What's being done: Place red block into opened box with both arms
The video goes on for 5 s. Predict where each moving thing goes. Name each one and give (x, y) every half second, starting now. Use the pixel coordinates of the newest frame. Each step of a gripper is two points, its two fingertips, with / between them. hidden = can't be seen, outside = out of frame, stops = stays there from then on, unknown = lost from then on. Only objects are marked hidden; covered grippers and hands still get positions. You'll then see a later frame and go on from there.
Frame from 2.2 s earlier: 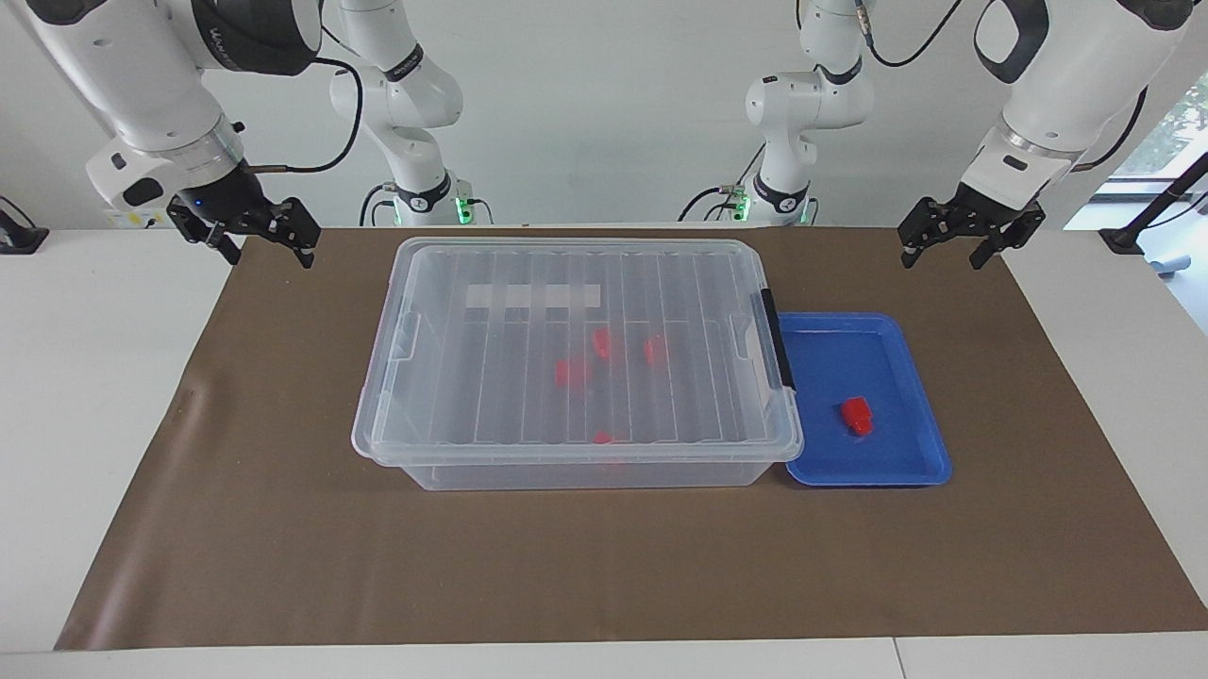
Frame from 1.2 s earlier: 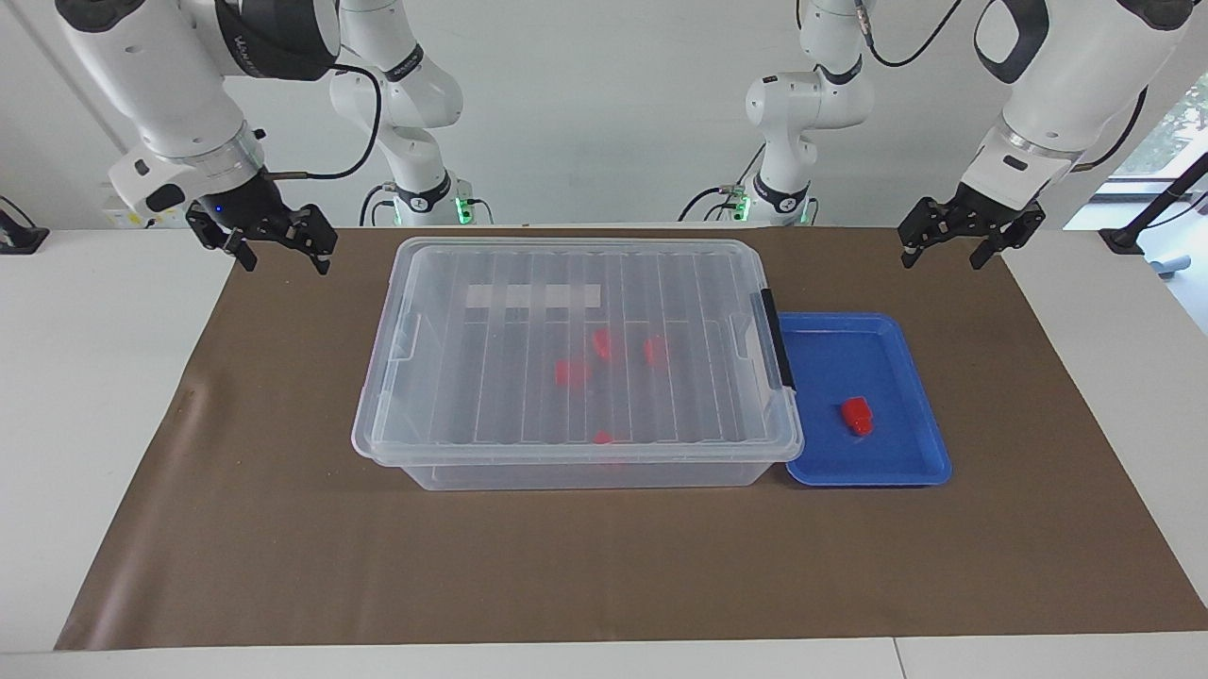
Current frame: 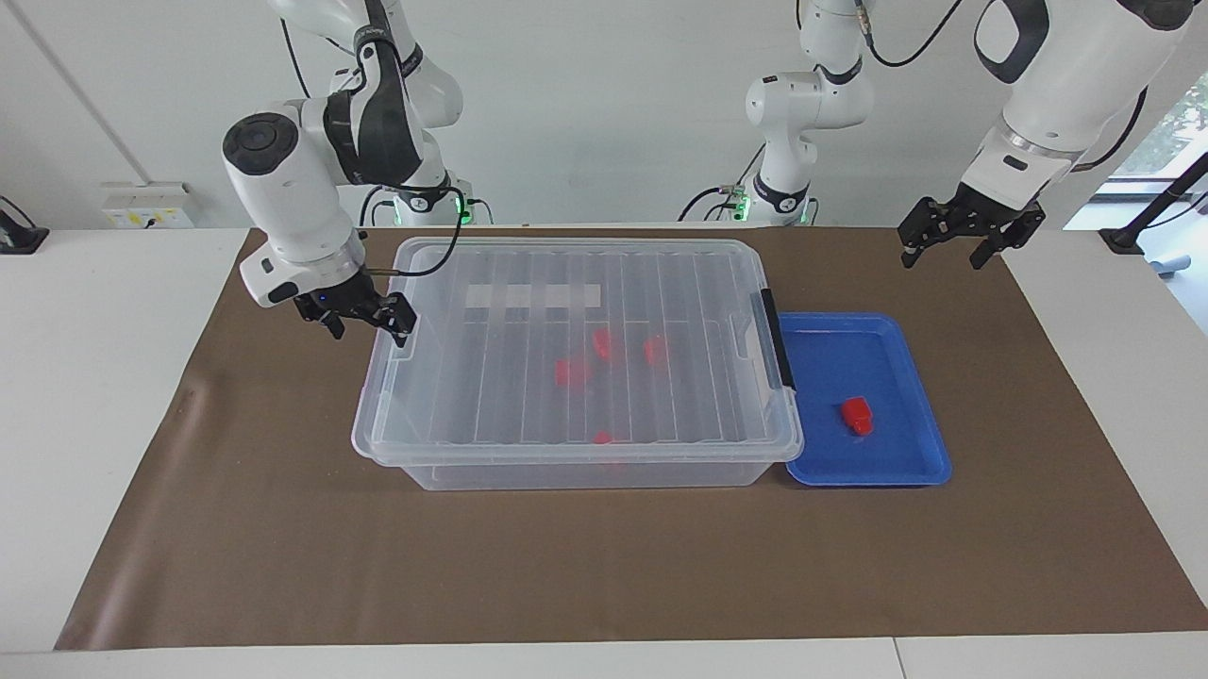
clear plastic lid: (572, 345) (572, 345) (562, 345) (534, 345) (503, 345) (479, 345) (460, 344) (446, 343) (436, 343) stops
red block: (857, 415) (857, 415) (857, 415) (857, 415) (857, 415) (859, 417) (870, 414) (893, 378) (854, 350) (782, 355) (709, 369)
robot's left gripper: (913, 261)/(977, 262) (922, 280)/(984, 279) (872, 343)/(929, 343) (842, 392)/(893, 389) (832, 412)/(879, 407) (843, 413)/(874, 409) (853, 413)/(870, 411) (887, 373)/(907, 370) (848, 343)/(869, 343) (751, 326)/(772, 326) (697, 365)/(718, 366)
robot's right gripper: (342, 334)/(400, 342) (332, 338)/(389, 345) (320, 339)/(377, 345) (290, 343)/(349, 346) (255, 344)/(314, 345) (234, 343)/(294, 342) (219, 341)/(280, 339) (202, 340)/(263, 337) (191, 338)/(253, 334) (191, 332)/(255, 327) (240, 283)/(307, 281)

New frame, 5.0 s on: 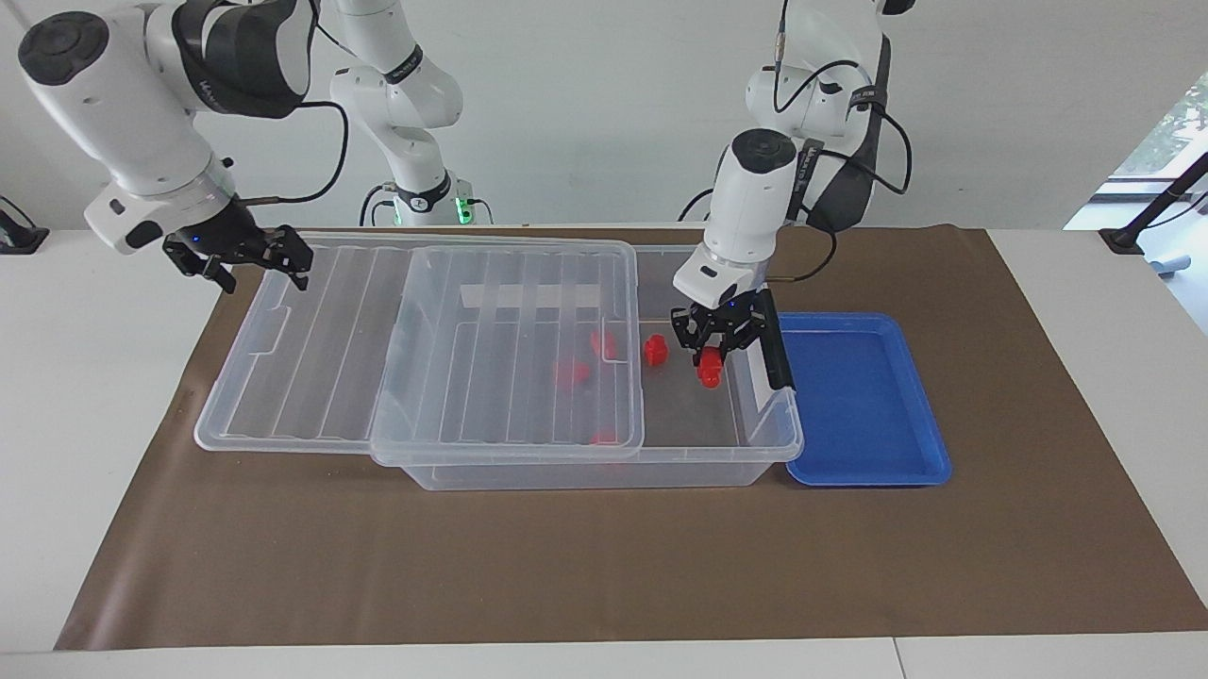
clear plastic lid: (434, 343) (434, 343) (434, 343) (434, 343) (434, 343) (434, 343) (434, 343) (434, 343) (434, 343) (444, 343) (465, 344)
red block: (710, 368) (691, 400) (685, 415) stops
robot's left gripper: (698, 364)/(718, 364) (680, 397)/(699, 398) (676, 410)/(694, 411) (676, 416)/(697, 417) (676, 388)/(730, 389) (702, 332)/(759, 331) (790, 329)/(848, 325) (866, 315)/(928, 314) (908, 286)/(973, 286) (916, 272)/(979, 272) (913, 270)/(975, 270)
robot's right gripper: (237, 284)/(304, 283) (274, 249)/(342, 252) (254, 264)/(319, 270) (234, 266)/(300, 271) (235, 267)/(301, 270) (240, 267)/(307, 270) (231, 275)/(277, 275) (211, 312)/(211, 312) (230, 330)/(231, 330) (240, 332)/(241, 332) (259, 336)/(260, 336)

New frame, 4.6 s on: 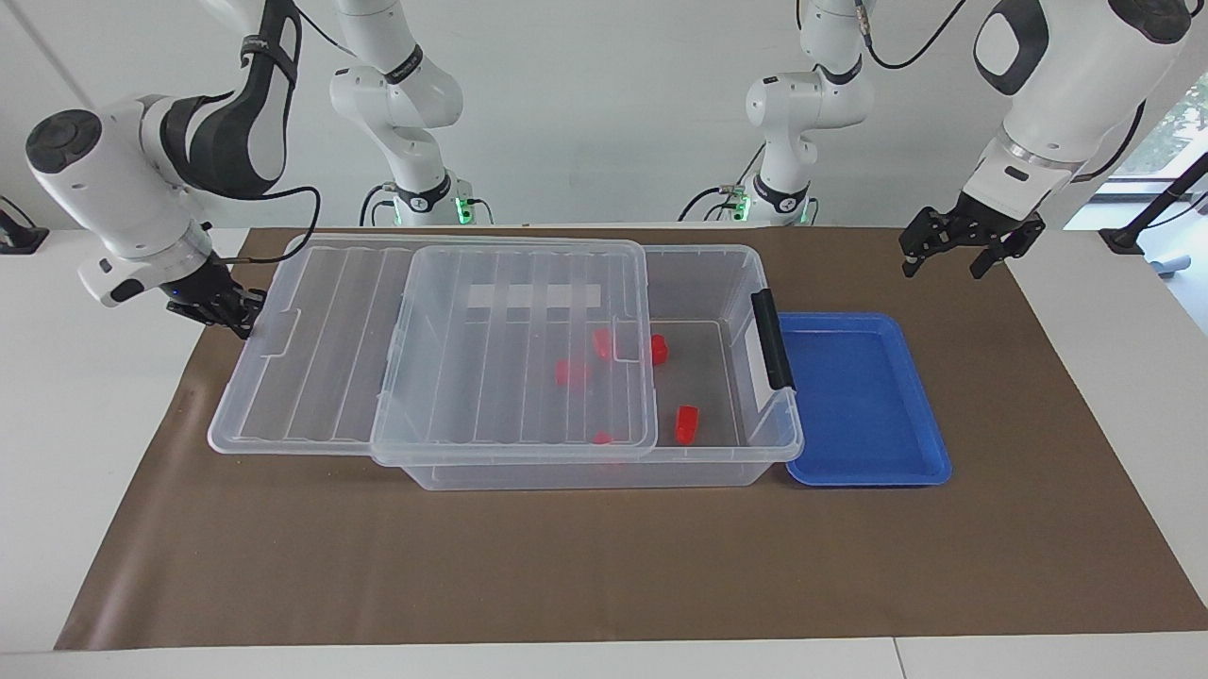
clear plastic lid: (447, 343) (472, 344) (499, 345) (525, 345) (541, 345) (555, 345) (568, 345) (574, 345) (578, 345) stops
robot's right gripper: (247, 334)/(247, 334) (269, 337)/(269, 337) (295, 340)/(295, 340) (325, 341)/(326, 341) (346, 341)/(346, 341) (353, 340)/(354, 340) (368, 339)/(368, 339) (372, 339)/(373, 339) (378, 337)/(378, 337) (348, 299)/(349, 299) (308, 263)/(346, 268)

